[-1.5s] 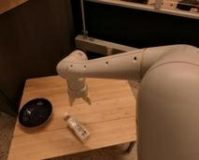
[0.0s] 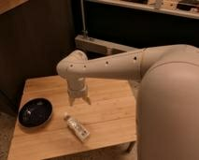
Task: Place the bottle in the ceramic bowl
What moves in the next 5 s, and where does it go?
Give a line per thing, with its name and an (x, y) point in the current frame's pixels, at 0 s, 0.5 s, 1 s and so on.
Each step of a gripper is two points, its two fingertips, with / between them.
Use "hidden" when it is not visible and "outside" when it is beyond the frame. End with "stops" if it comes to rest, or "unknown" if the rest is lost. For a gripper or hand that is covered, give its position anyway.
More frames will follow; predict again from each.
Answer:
robot's right gripper: (70, 104)/(90, 102) (70, 104)/(90, 102) (67, 108)/(86, 101) (66, 112)/(82, 100) (58, 116)/(73, 103) (59, 124)/(75, 111) (63, 130)/(78, 117) (64, 133)/(78, 120) (65, 133)/(79, 120) stops

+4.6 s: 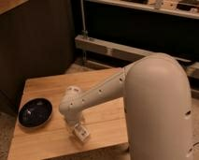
small clear plastic bottle with white label: (77, 128) (77, 129) (76, 128) (73, 117) (60, 98) (47, 92) (37, 93) (30, 97) (33, 100) (37, 104) (42, 109)
robot's right gripper: (67, 132)/(81, 119) (66, 132)/(80, 121) (71, 129)/(75, 125) (72, 116)/(73, 115) (60, 96)/(61, 96) (44, 86)/(45, 86) (35, 91)/(36, 90) (27, 97)/(31, 94) (25, 102)/(36, 94) stops

